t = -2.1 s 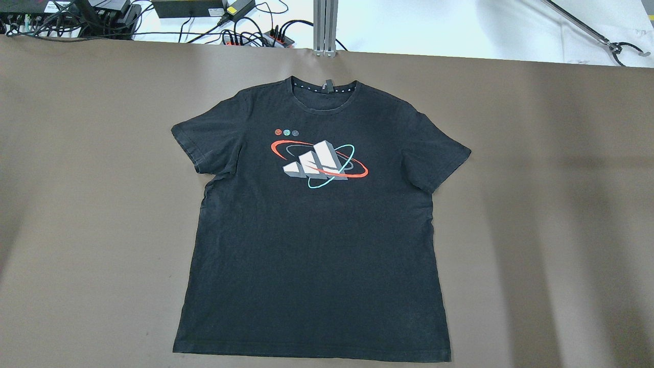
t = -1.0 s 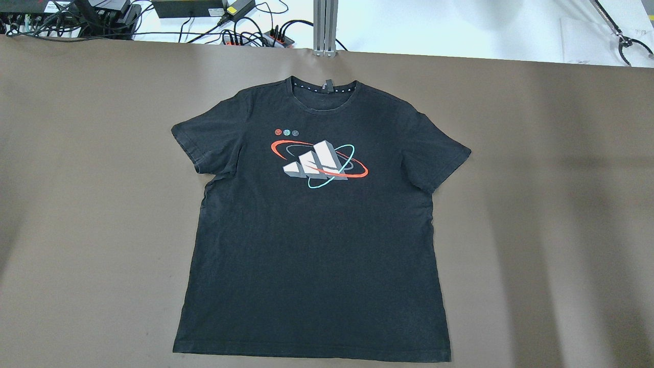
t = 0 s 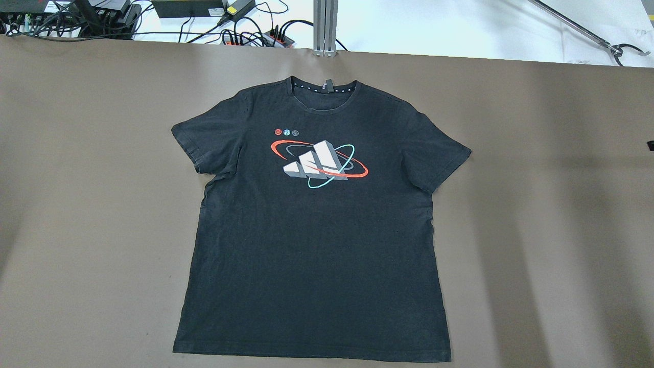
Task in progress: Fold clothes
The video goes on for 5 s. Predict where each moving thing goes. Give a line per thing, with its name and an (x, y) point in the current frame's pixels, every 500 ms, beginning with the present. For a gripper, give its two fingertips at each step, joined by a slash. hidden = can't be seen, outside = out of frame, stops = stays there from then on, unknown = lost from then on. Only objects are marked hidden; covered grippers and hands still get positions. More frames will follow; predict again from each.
robot's right gripper: (649, 145)/outside (535, 144)/(567, 140) (478, 139)/(508, 138) (467, 147)/(496, 146) (463, 153)/(488, 153) (461, 153)/(477, 153) (465, 150)/(465, 150) (428, 148)/(428, 148) (388, 152)/(388, 152) (376, 148)/(376, 148) (368, 147)/(379, 150)

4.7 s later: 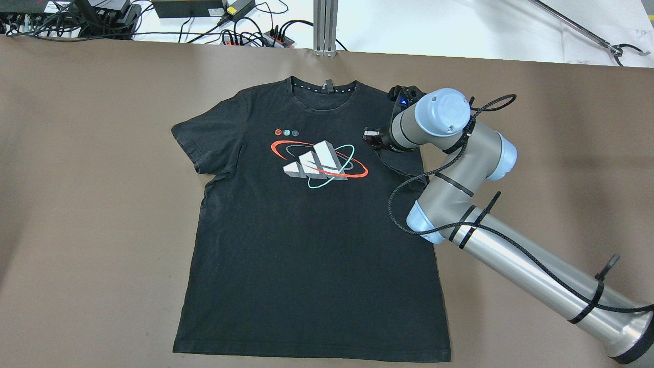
robot's left gripper: outside outside (54, 117)/(85, 125) (124, 117)/(153, 124) (148, 111)/(172, 117) (162, 122)/(180, 127) (167, 128)/(179, 131) (176, 129)/(176, 129) (197, 119)/(197, 119) (237, 114)/(237, 114) (254, 120)/(254, 120)
robot's right gripper: (376, 148)/(376, 148) (362, 148)/(381, 152) (356, 150)/(387, 157) (358, 150)/(389, 158) (359, 151)/(390, 158) (358, 151)/(389, 158) (358, 151)/(389, 158) stops

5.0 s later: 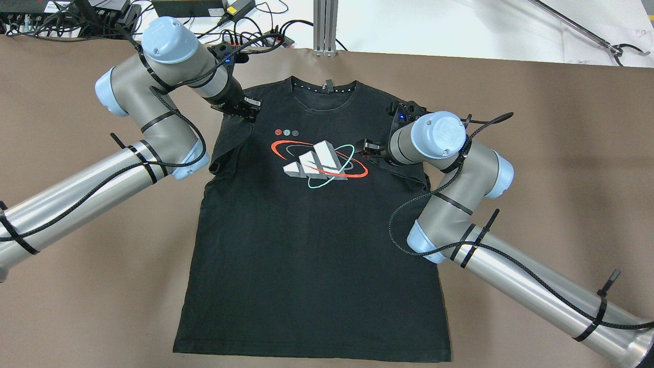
robot's left gripper: (254, 120)/(254, 120) (262, 129)/(262, 129) (264, 133)/(273, 133) (257, 149)/(287, 142) (220, 199)/(251, 189) (210, 220)/(241, 210) (209, 221)/(240, 210) (210, 221)/(241, 210) (211, 221)/(242, 210) (208, 223)/(239, 211) (178, 252)/(209, 236)
robot's right gripper: (363, 154)/(394, 160) (363, 154)/(394, 160) (363, 154)/(393, 160) (358, 164)/(389, 171) (372, 202)/(404, 211) (413, 266)/(448, 279) (434, 323)/(459, 332) (439, 343)/(462, 351) (437, 351)/(456, 357) (444, 354)/(446, 354) (451, 357)/(452, 357)

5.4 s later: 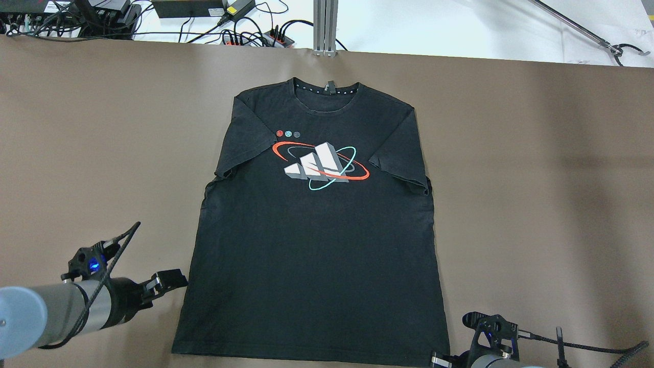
black printed t-shirt: (318, 227) (318, 228) (318, 228) (318, 228) (318, 228) (318, 228) (318, 228) (318, 228) (315, 228) (313, 229) (313, 199)
robot's left gripper: (154, 298)/(187, 278) (146, 334)/(178, 316) (165, 342)/(193, 326) (169, 343)/(189, 332) (166, 356)/(187, 344) (168, 355)/(185, 346) (169, 354)/(182, 347) (174, 350)/(175, 350) (159, 353)/(160, 353) (167, 319)/(167, 318) (186, 227)/(187, 226)
robot's right gripper: (448, 362)/(448, 362) (437, 362)/(437, 362) (431, 361)/(432, 361) (430, 360)/(431, 361) (430, 360)/(431, 361) (431, 360)/(431, 361) (431, 360)/(431, 360) (430, 359)/(431, 360) (429, 360)/(429, 360) (421, 344)/(422, 344) (413, 264)/(414, 264)

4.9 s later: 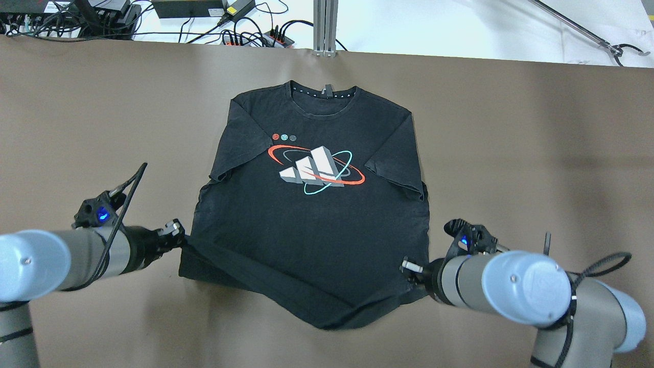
black printed t-shirt: (314, 203) (312, 182) (317, 171) (316, 166) (316, 161) (314, 158) (315, 156) stops
robot's left gripper: (182, 245)/(183, 245) (181, 180)/(181, 180) (180, 149)/(181, 149) (178, 142)/(178, 141) (173, 136)/(173, 136) (166, 129)/(167, 129) (182, 121)/(182, 121) (193, 111)/(193, 111) (192, 108)/(193, 107) (194, 104)/(196, 102) (189, 100)/(193, 96)
robot's right gripper: (412, 284)/(413, 285) (429, 204)/(430, 204) (446, 160)/(446, 160) (442, 133)/(443, 133) (449, 127)/(449, 127) (450, 121)/(450, 121) (443, 119)/(444, 119) (437, 117)/(438, 118) (432, 115)/(432, 115) (431, 113)/(432, 114) (421, 105)/(425, 107)

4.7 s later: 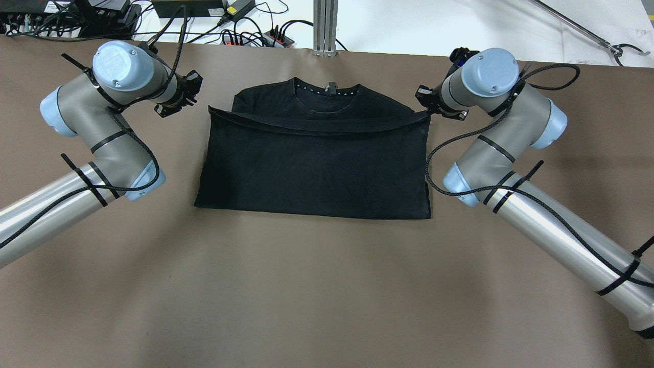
black printed t-shirt: (318, 153) (318, 153) (318, 153) (318, 153) (318, 153) (318, 154) (318, 154) (328, 177) (343, 227) (346, 248) (346, 249)
robot's left gripper: (192, 102)/(194, 100) (189, 99)/(193, 95) (189, 97)/(195, 92) (185, 98)/(192, 91) (188, 96)/(195, 89) (189, 95)/(196, 88) (189, 96)/(195, 89) (190, 97)/(196, 90) (190, 98)/(196, 91) (194, 111)/(201, 104) (206, 166)/(214, 159)
robot's right gripper: (429, 111)/(430, 111) (419, 104)/(424, 107) (419, 121)/(424, 124) (421, 177)/(437, 186) (418, 207)/(436, 216) (416, 217)/(431, 225) (423, 220)/(423, 221) (425, 257)/(426, 257) (408, 335)/(409, 335) outside (382, 351)/outside

